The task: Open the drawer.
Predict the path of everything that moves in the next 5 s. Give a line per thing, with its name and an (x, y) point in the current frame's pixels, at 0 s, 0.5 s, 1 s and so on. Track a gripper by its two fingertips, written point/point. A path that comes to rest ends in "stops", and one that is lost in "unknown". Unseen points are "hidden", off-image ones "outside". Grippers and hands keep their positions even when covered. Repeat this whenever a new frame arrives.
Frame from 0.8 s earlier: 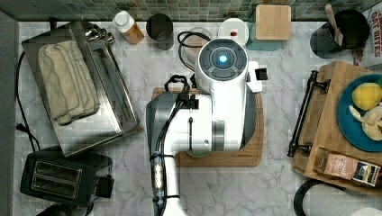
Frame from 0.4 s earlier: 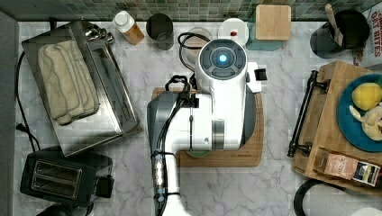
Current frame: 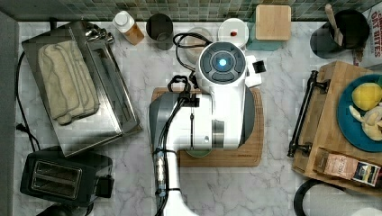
gripper: (231, 98)/(205, 83) (245, 97)/(218, 88) (275, 100)/(248, 92) (309, 96)/(280, 87) (329, 99)/(300, 89) (324, 99)/(295, 90) (319, 100)/(291, 92) (318, 105)/(291, 97) (314, 110)/(288, 102) (311, 111)/(287, 103) (308, 116)/(284, 108)

